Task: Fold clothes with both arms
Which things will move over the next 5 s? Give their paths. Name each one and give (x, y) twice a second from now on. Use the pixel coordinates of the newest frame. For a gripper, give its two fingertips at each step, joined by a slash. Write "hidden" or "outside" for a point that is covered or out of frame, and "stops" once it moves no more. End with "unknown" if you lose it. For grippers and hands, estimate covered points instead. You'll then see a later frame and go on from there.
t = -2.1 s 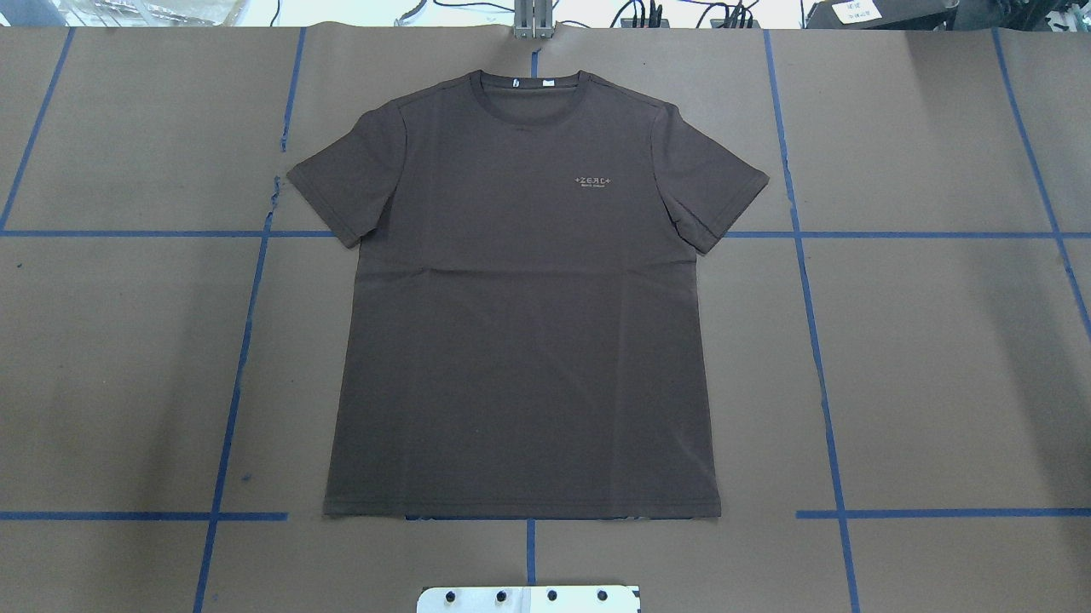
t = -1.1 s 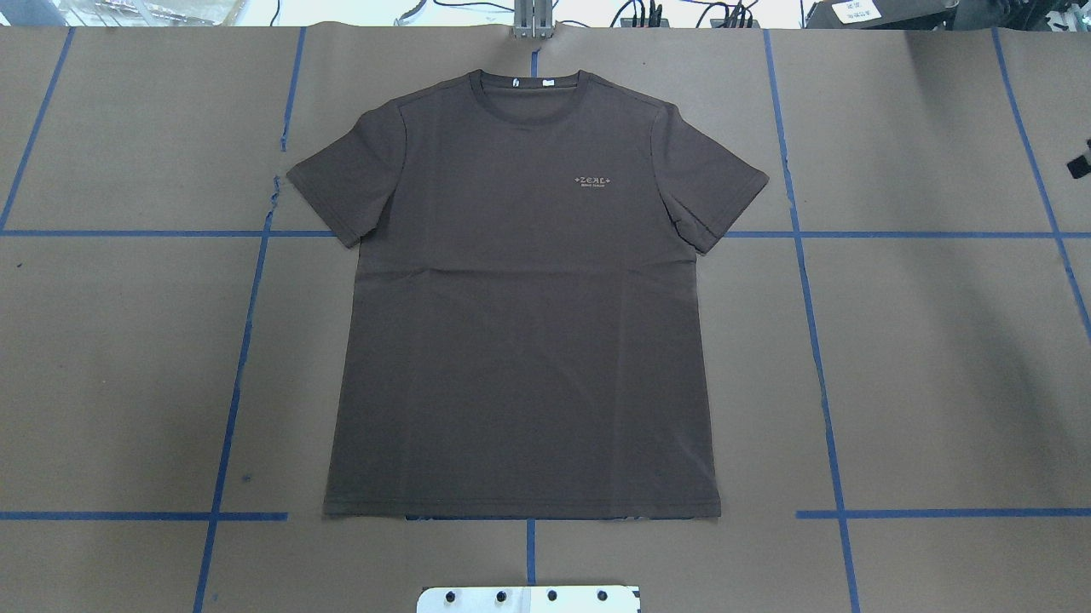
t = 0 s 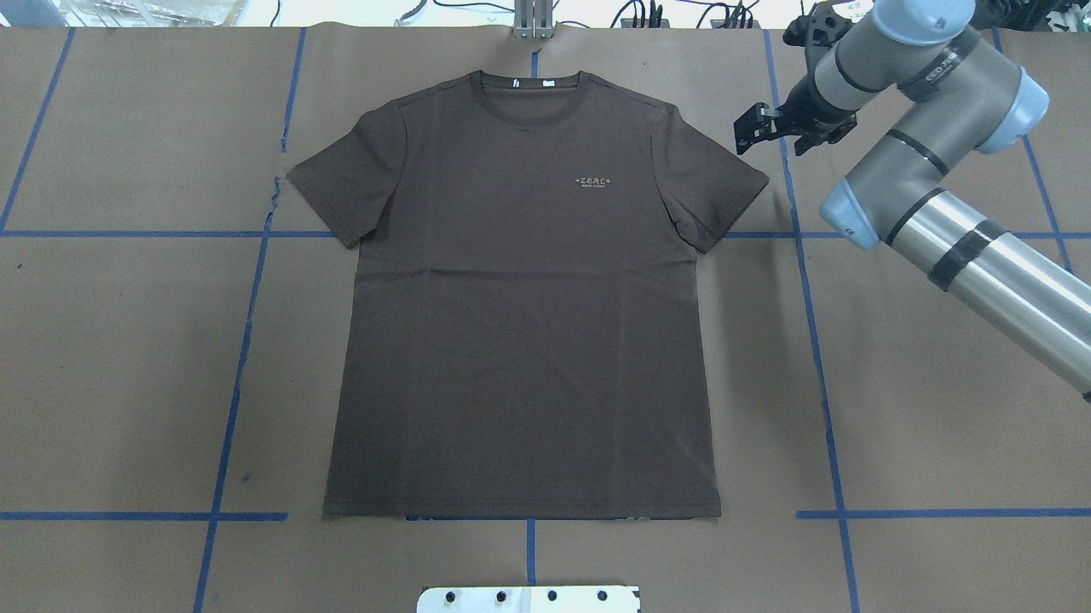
robot's left gripper: outside outside outside outside outside outside outside outside outside outside outside/(5, 104)
robot's right gripper: (741, 151)/(795, 152) (728, 168)/(781, 169) (731, 175)/(779, 175) (731, 180)/(778, 181) (734, 183)/(777, 184) (740, 183)/(758, 183) (724, 164)/(725, 164) (670, 135)/(670, 135) (616, 139)/(617, 139) (607, 141)/(617, 140) (592, 135)/(646, 136)

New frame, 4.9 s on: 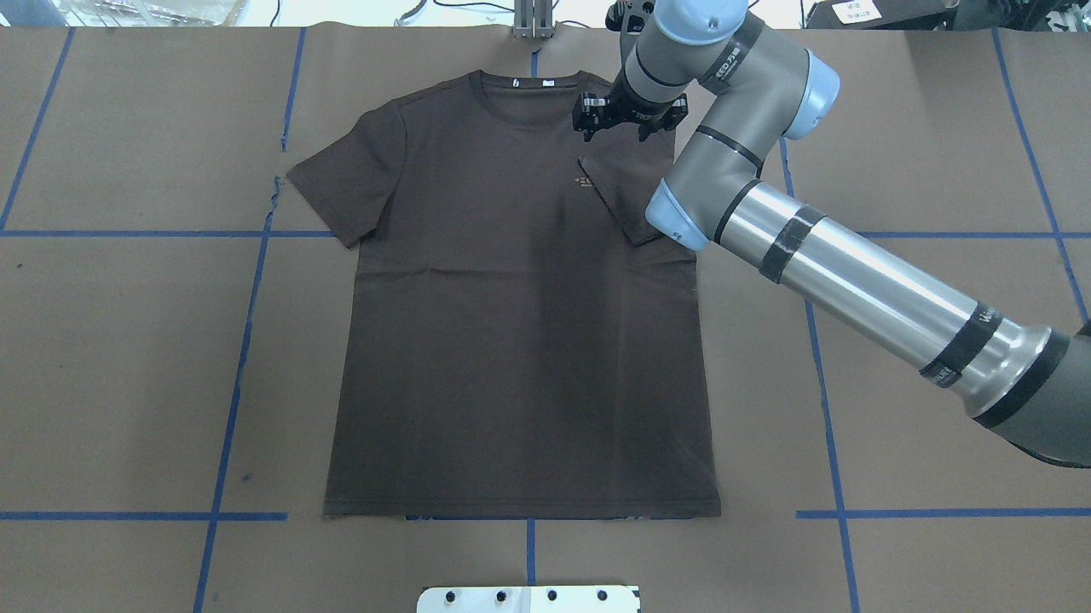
robot's left gripper: outside (88, 105)/(157, 109) (187, 130)/(247, 126) (258, 169)/(314, 162) (274, 180)/(329, 174) (270, 182)/(322, 176) (272, 182)/(320, 176) (288, 178)/(319, 174) (306, 170)/(315, 169) (340, 138)/(342, 138) (414, 127)/(415, 127)
robot's right gripper: (592, 137)/(639, 137) (642, 135)/(709, 137) (736, 165)/(810, 158) (750, 174)/(825, 171) stops

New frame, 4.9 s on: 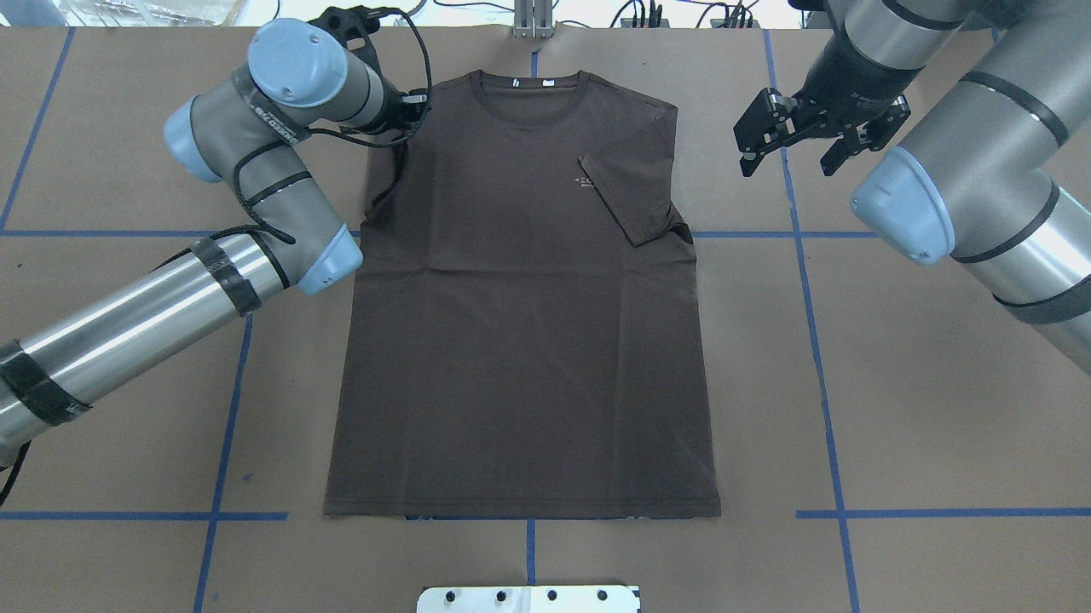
robot's left gripper: (405, 125)/(407, 124) (457, 154)/(458, 154) (457, 161)/(477, 154) (427, 186)/(482, 169) (354, 217)/(422, 212) (298, 238)/(372, 239) stops
robot's right gripper: (747, 172)/(821, 171) (752, 174)/(825, 173) (753, 175)/(827, 174) (740, 188)/(814, 189) (672, 309)/(741, 319) (649, 438)/(715, 451) (679, 476)/(745, 488) (678, 491)/(744, 504) (686, 497)/(727, 506) (692, 504)/(722, 509) (686, 502)/(736, 512)

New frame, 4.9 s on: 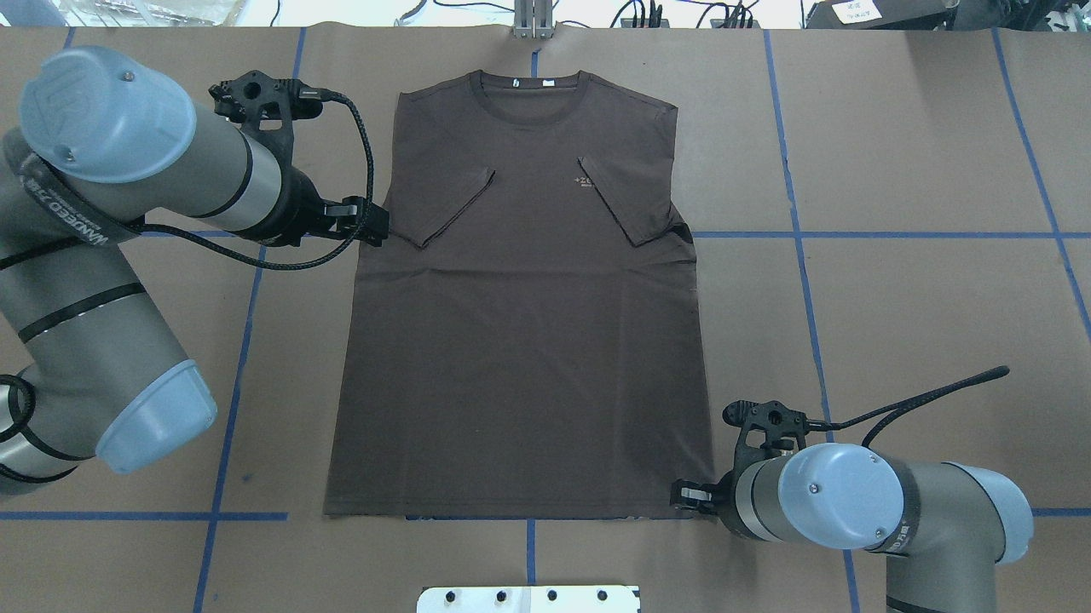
robot's left gripper: (302, 237)/(376, 238) (302, 237)/(377, 237) (302, 236)/(377, 237) (302, 236)/(377, 237) (295, 261)/(369, 251) (277, 398)/(351, 376) (295, 514)/(364, 482) (306, 524)/(371, 493) (306, 524)/(366, 495) (310, 522)/(365, 496) (324, 516)/(355, 501)
robot's right gripper: (687, 502)/(735, 511) (688, 502)/(739, 512) (697, 504)/(727, 510) (711, 506)/(713, 507) (706, 503)/(708, 503) (699, 493)/(701, 493) (697, 484)/(698, 484) stops

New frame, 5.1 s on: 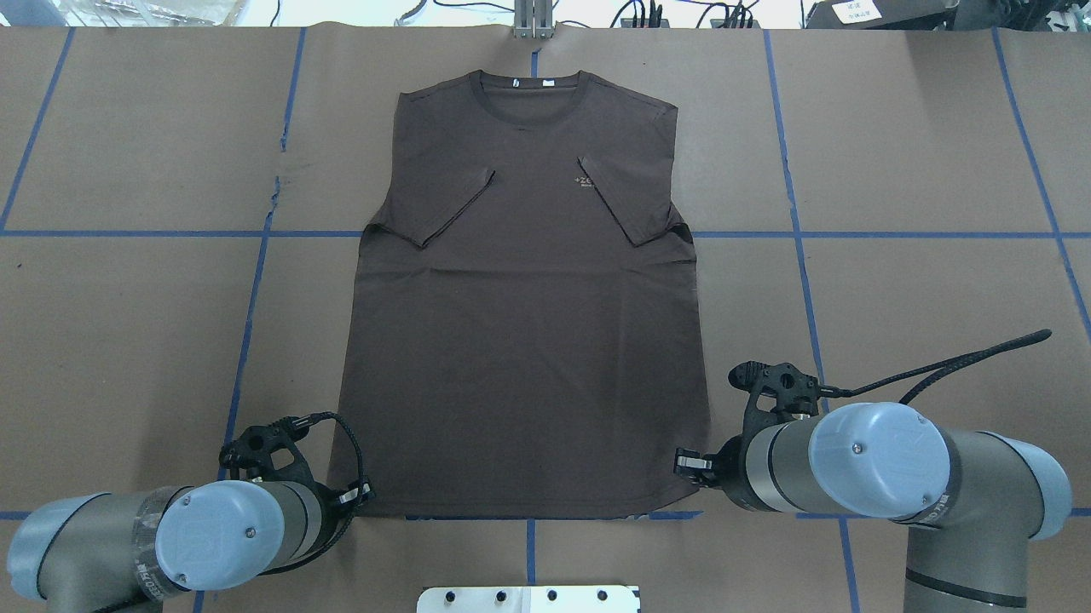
dark brown t-shirt: (527, 303) (527, 303) (527, 306) (535, 348) (532, 357) (530, 324) (529, 286) (527, 249) (529, 240) (530, 232) (527, 229)
robot's left gripper: (328, 514)/(353, 502) (344, 506)/(345, 506) (342, 505)/(344, 504) (332, 550)/(334, 549) (330, 561)/(332, 560) (315, 399)/(317, 398) (341, 257)/(342, 257) (327, 190)/(328, 190) (357, 163)/(358, 162) (367, 142)/(368, 142) (366, 128)/(367, 127)
robot's right gripper: (697, 477)/(699, 478) (698, 476)/(700, 476) (711, 477)/(713, 478) (747, 523)/(749, 523) (727, 501)/(729, 501) (708, 342)/(710, 342) (712, 220)/(714, 220) (710, 172)/(712, 172) (690, 135)/(691, 135) (693, 126)/(694, 126) (687, 122)/(688, 123)

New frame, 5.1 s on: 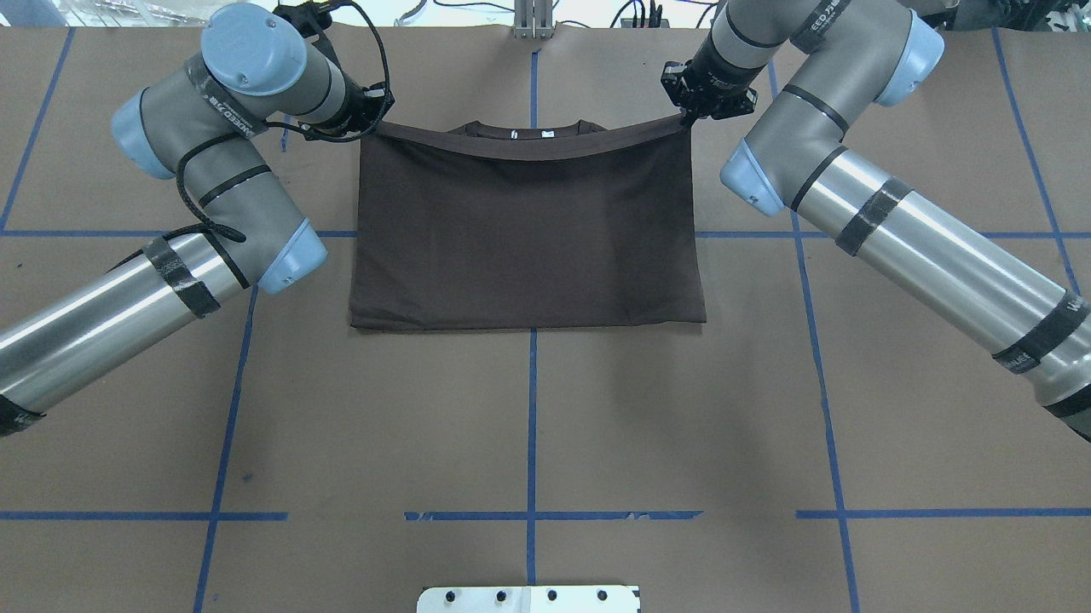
dark brown t-shirt: (527, 228) (527, 229) (527, 230) (527, 230) (527, 230) (527, 230) (527, 230) (533, 237) (578, 289) (621, 398) (636, 434)
robot's left gripper: (367, 127)/(368, 126) (375, 122)/(377, 121) (358, 126)/(402, 107) (358, 127)/(414, 103) (351, 136)/(409, 111) (350, 134)/(409, 109) (351, 133)/(410, 108) (354, 131)/(414, 105) (357, 127)/(418, 101) (368, 141)/(430, 115) (385, 193)/(448, 168)
robot's right gripper: (686, 122)/(687, 122) (679, 120)/(680, 121) (654, 119)/(696, 133) (648, 208)/(704, 228) (669, 278)/(727, 295) (661, 303)/(718, 318) (670, 312)/(706, 321) (692, 319)/(694, 319) (722, 417)/(724, 417) (724, 605)/(726, 605) outside

